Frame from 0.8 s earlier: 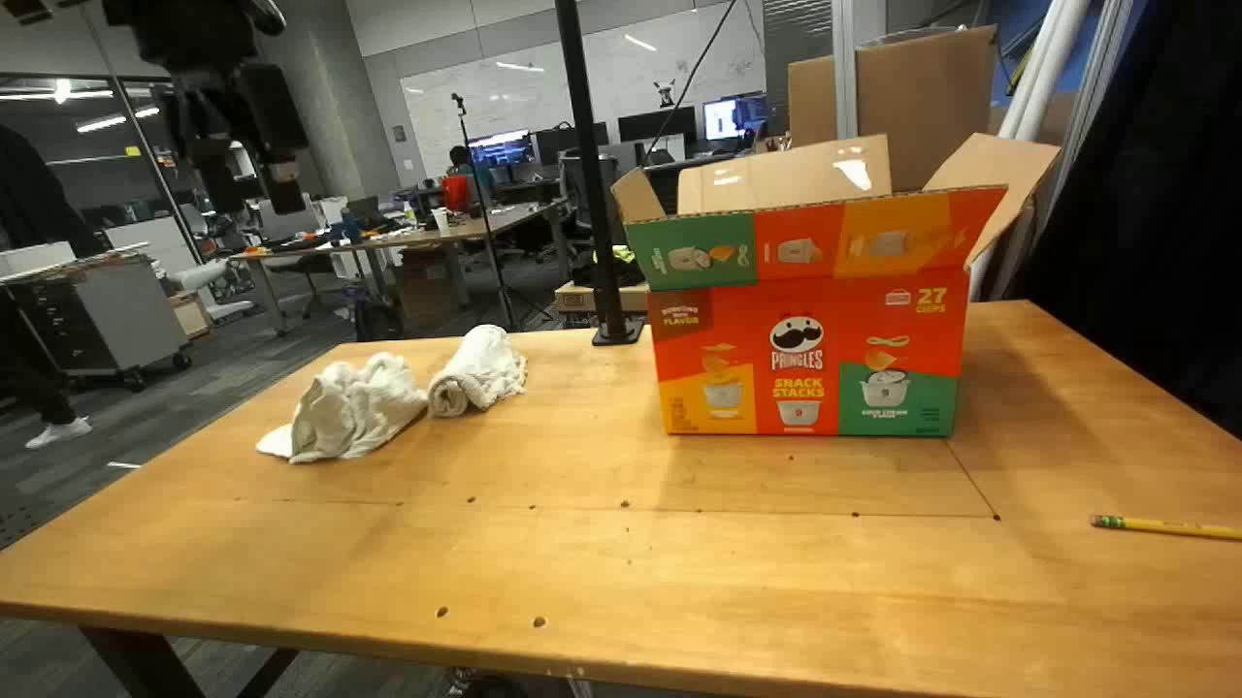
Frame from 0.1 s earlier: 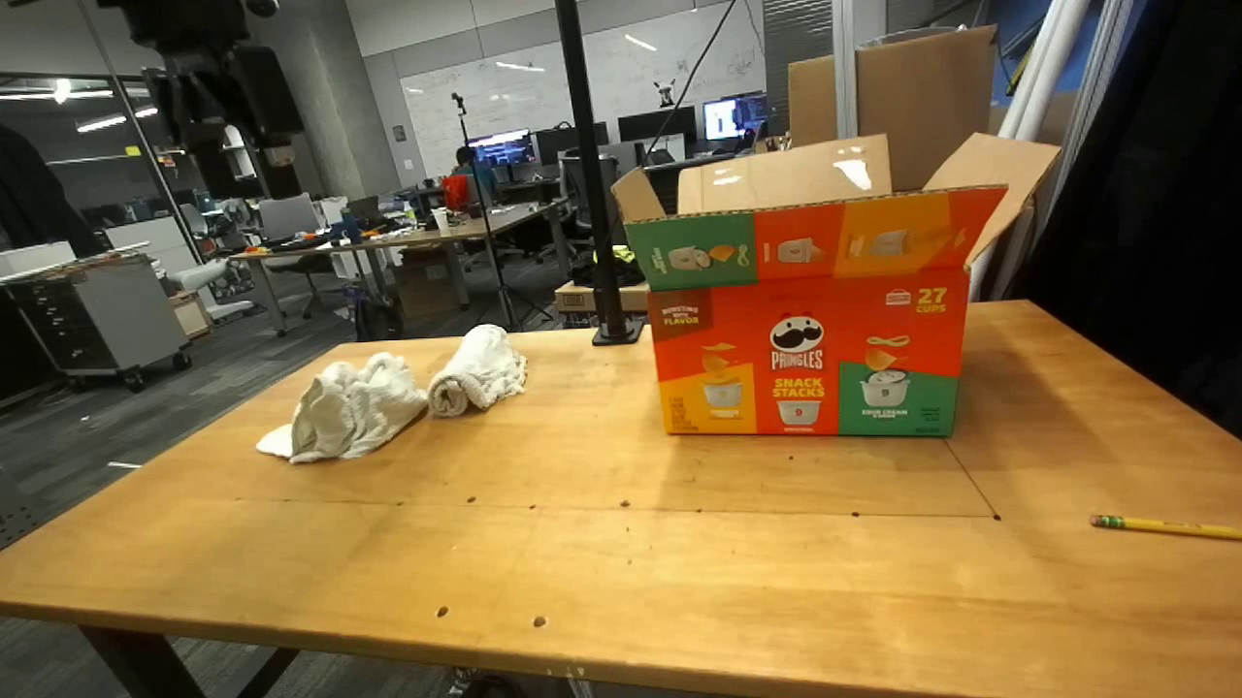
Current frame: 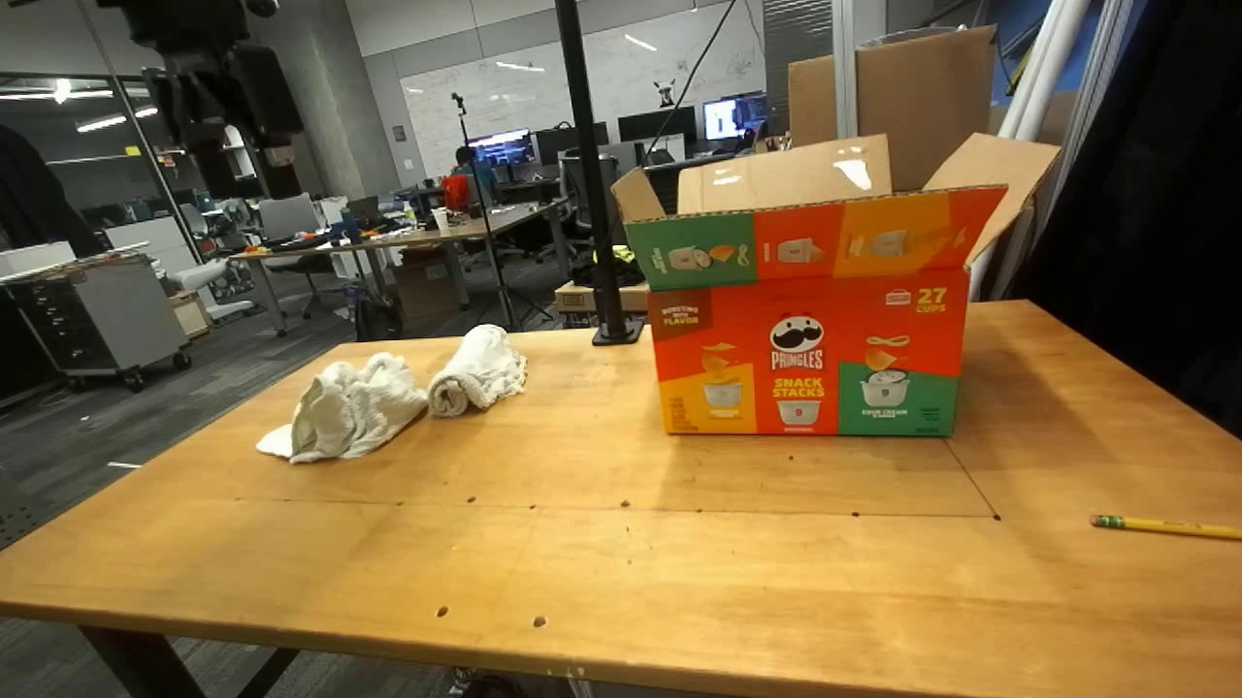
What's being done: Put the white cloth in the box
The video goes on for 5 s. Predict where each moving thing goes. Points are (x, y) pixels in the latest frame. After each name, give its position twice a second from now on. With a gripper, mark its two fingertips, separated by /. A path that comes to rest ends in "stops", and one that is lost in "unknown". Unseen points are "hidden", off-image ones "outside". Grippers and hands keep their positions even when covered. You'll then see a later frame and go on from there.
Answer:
crumpled white cloth: (349, 409) (349, 409) (349, 409) (349, 409) (349, 409) (349, 409) (349, 409) (349, 413) (351, 414) (353, 396) (367, 330)
gripper: (290, 195)/(234, 198) (290, 195)/(234, 198) (297, 207)/(239, 211) (329, 225)/(258, 238) (343, 243)/(268, 257) (349, 297)/(275, 309) (380, 352)/(309, 364) (390, 386)/(326, 396) (363, 402)/(343, 405) (349, 360)/(346, 360) (342, 262)/(340, 262)

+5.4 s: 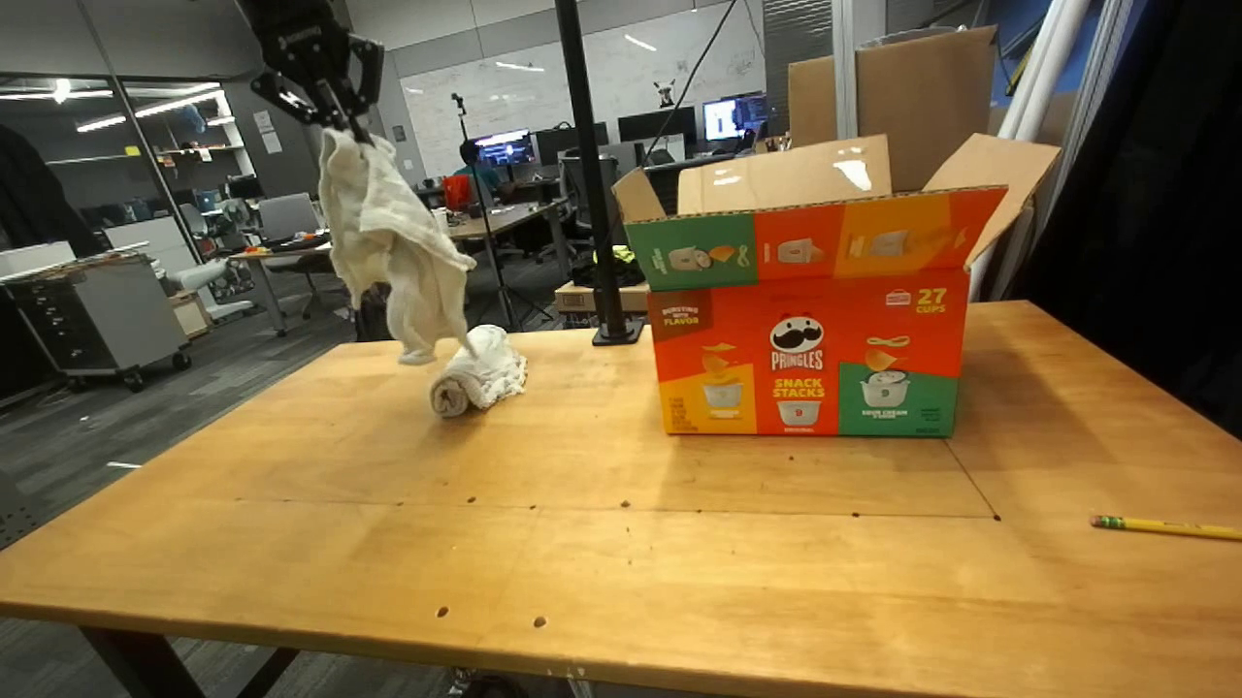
crumpled white cloth: (396, 242) (481, 124) (601, 45) (652, 69) (693, 108) (725, 139) (724, 138) (724, 138) hidden hidden hidden
gripper: (371, 156)/(368, 157) outside outside outside outside (726, 41)/(720, 45) (724, 36)/(718, 41) (724, 36)/(718, 41) (708, 26)/(673, 55) outside/(569, 20) outside/(568, 28)

